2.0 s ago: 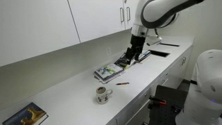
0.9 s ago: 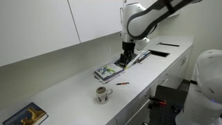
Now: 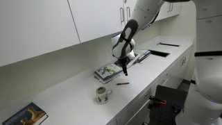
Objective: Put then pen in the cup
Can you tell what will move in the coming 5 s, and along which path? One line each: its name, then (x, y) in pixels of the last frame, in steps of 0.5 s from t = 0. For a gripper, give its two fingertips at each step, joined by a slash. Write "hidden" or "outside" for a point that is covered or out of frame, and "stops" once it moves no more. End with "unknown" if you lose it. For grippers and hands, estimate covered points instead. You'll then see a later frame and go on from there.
gripper: (125, 70)/(126, 75) (125, 70)/(126, 76) (122, 77)/(123, 83) (123, 79)/(124, 84) (123, 82)/(124, 83) (124, 82)/(124, 83) (121, 75)/(122, 76) (112, 79)/(114, 81) (109, 74)/(111, 76) (108, 80)/(110, 81) (104, 85)/(108, 88)

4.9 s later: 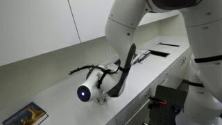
orange and black pen: hidden (111, 86) (111, 86) (111, 86) (111, 86) (111, 86) (111, 85) (112, 83) (116, 82) (113, 83) (108, 84)
gripper: (106, 84)/(109, 86) (105, 80)/(110, 87) (115, 78)/(118, 85) (113, 80)/(111, 87) (111, 80)/(108, 86) (110, 83)/(108, 88) (109, 84)/(108, 86) (109, 83)/(109, 84) (113, 81)/(114, 81) (111, 82)/(111, 82) (104, 81)/(105, 82)

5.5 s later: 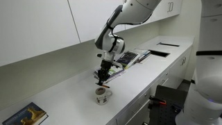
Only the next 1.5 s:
orange and black pen: (103, 85) (102, 88) (101, 90) (101, 92)
gripper: (100, 85)/(101, 85) (94, 87)/(95, 88) (95, 87)/(97, 89) (97, 86)/(103, 89)

